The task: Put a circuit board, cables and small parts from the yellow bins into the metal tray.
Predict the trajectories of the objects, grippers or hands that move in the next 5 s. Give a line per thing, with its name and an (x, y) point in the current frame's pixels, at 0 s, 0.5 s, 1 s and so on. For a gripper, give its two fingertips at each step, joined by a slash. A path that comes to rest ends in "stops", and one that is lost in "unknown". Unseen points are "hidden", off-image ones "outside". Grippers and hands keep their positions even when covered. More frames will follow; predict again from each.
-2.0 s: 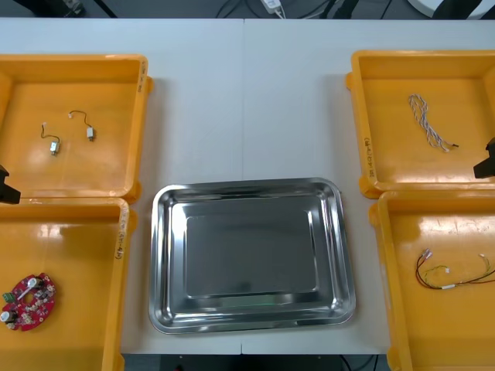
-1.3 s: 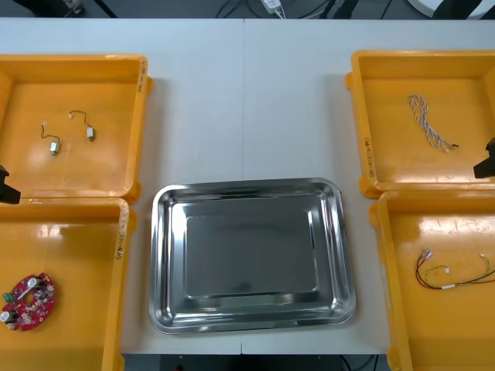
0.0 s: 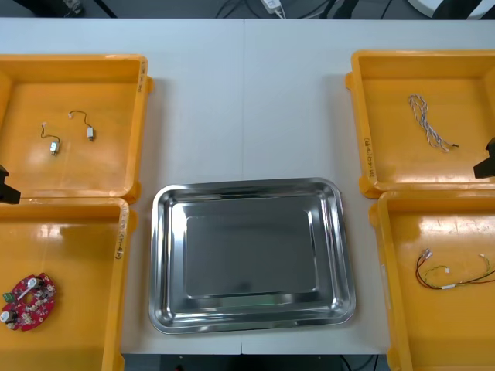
robot's left gripper: (19, 200)/outside (19, 200)/outside (19, 200)/outside (19, 200)/outside (19, 200)/outside (20, 205)/outside (16, 207)/outside (8, 204)/outside outside outside outside
robot's right gripper: (475, 174)/outside (475, 174)/outside (475, 174)/outside (475, 174)/outside (475, 174)/outside (475, 176)/outside (478, 184)/outside (473, 199)/outside (458, 213)/(486, 207) (460, 242)/(479, 223) (470, 264)/(476, 235)

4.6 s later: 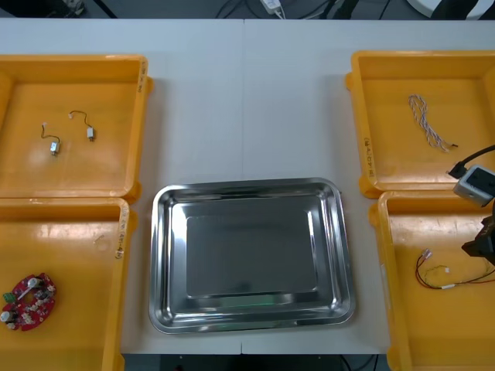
red circuit board: (29, 302) (29, 302) (29, 302) (29, 302) (29, 302) (29, 302) (29, 302) (28, 305) (26, 312) (25, 319) (17, 289)
robot's left gripper: outside outside (2, 272)/outside (11, 276)/outside (21, 285)/outside (21, 288)/outside (25, 286)/outside (17, 293)/(8, 299) (17, 295)/(14, 297) (12, 304)/(9, 306) outside
robot's right gripper: (464, 248)/(481, 227) (468, 265)/(473, 236) (468, 292)/(469, 263) (470, 300)/(470, 270) (458, 296)/(459, 266) (451, 291)/(452, 263) (448, 292)/(450, 265) (444, 296)/(446, 269) (439, 295)/(441, 268) (440, 282)/(440, 281) (440, 278)/(440, 277)

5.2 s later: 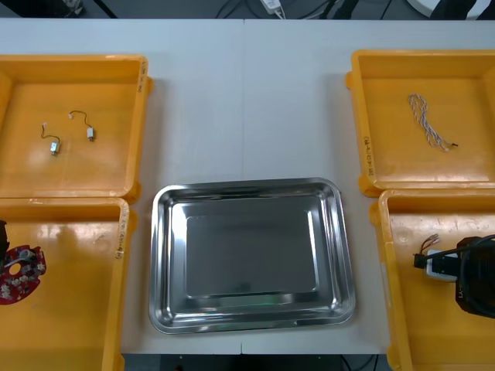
red circuit board: (15, 275) (36, 250) (69, 242) (103, 233) (137, 230) (173, 250) (197, 269) (205, 281) (207, 284) stops
red, black and yellow wire harness: (456, 267) (467, 252) (474, 227) (482, 202) (487, 182) (485, 182) (483, 182) (482, 183) stops
robot's left gripper: (2, 255)/outside (30, 227)/(27, 227) (60, 207)/(57, 207) (88, 201)/(85, 202) (133, 203)/(130, 203) (174, 220)/(171, 220) (186, 241)/(183, 242) (194, 254)/(192, 254) (198, 255)/(195, 256) (198, 258)/(195, 258) (212, 255)/(186, 257)
robot's right gripper: (442, 275)/(442, 274) (459, 261)/(459, 260) (481, 242)/(481, 241) outside (488, 187)/(489, 186) (484, 189)/(484, 188) (483, 191)/(484, 190) (482, 192)/(482, 191) stops

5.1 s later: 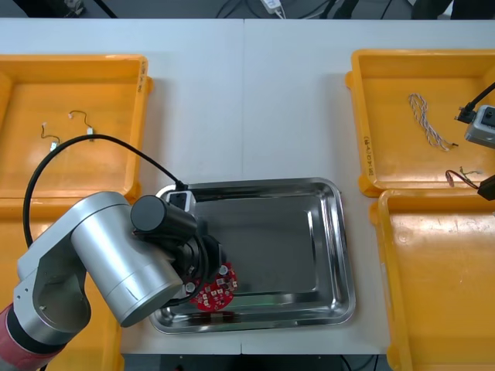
red, black and yellow wire harness: (480, 185) (479, 186) (441, 192) (395, 217) (349, 242) (303, 267) (302, 277) (302, 284) stops
robot's left gripper: (212, 256)/(186, 258) (214, 255)/(188, 257) (217, 239)/(191, 240) (189, 212)/(162, 213) (155, 182)/(127, 186) (118, 157)/(89, 163) (79, 149)/(51, 153) (61, 144)/(35, 143) (52, 143)/(27, 145) stops
robot's right gripper: (479, 193)/(479, 193) (477, 193)/(478, 193) (433, 197)/(433, 196) (362, 217)/(362, 216) (317, 240)/(316, 239) (298, 264)/(297, 263) (296, 280)/(296, 279) (294, 288)/(294, 287) (292, 290)/(291, 284) (293, 294)/(292, 265) (310, 275)/(310, 245)

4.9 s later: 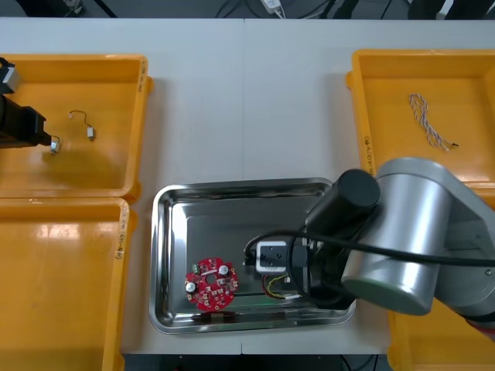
robot's left gripper: (49, 143)/(24, 145) (53, 143)/(29, 145) (62, 148)/(38, 149) (65, 150)/(41, 151) (57, 148)/(53, 148) (58, 148)/(53, 149) (56, 147)/(51, 147) (65, 138)/(60, 137) (105, 141)/(100, 141) (146, 143)/(141, 143) (177, 187)/(171, 187)
robot's right gripper: (310, 286)/(310, 256) (320, 215)/(325, 185) (373, 156)/(384, 130) (419, 122)/(436, 104) (448, 118)/(468, 104) (455, 103)/(477, 90) (433, 111)/(453, 101) (422, 124)/(440, 113) (421, 131)/(440, 120) (421, 130)/(439, 119) (421, 138)/(439, 127)

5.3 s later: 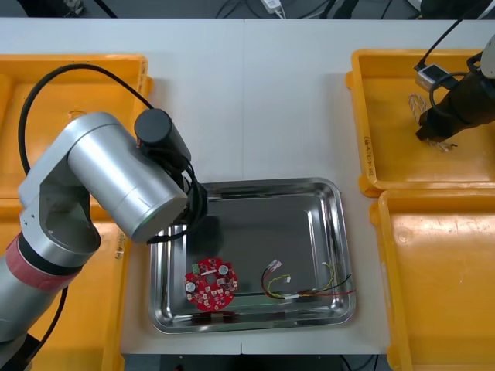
white twisted cable: (428, 124) (429, 122) (428, 121) (435, 111) (452, 100) (453, 84) (418, 85) (346, 117) (306, 175) (295, 192) (284, 209)
robot's left gripper: (184, 209)/(179, 209) (193, 216)/(188, 216) (194, 219)/(189, 219) (203, 218)/(185, 218) (209, 217)/(184, 217) (206, 217)/(180, 218) (176, 183)/(148, 185) (142, 144)/(114, 150) (112, 135)/(84, 136) (97, 124)/(71, 127) (93, 121)/(69, 126)
robot's right gripper: (419, 137)/(436, 127) (425, 130)/(425, 130) (425, 127)/(425, 127) (434, 113)/(434, 113) (452, 105)/(452, 104) (460, 93)/(461, 92) (425, 81)/(425, 81) (349, 122)/(349, 122) (310, 176)/(310, 176) (290, 199)/(290, 199) (287, 209)/(287, 209)

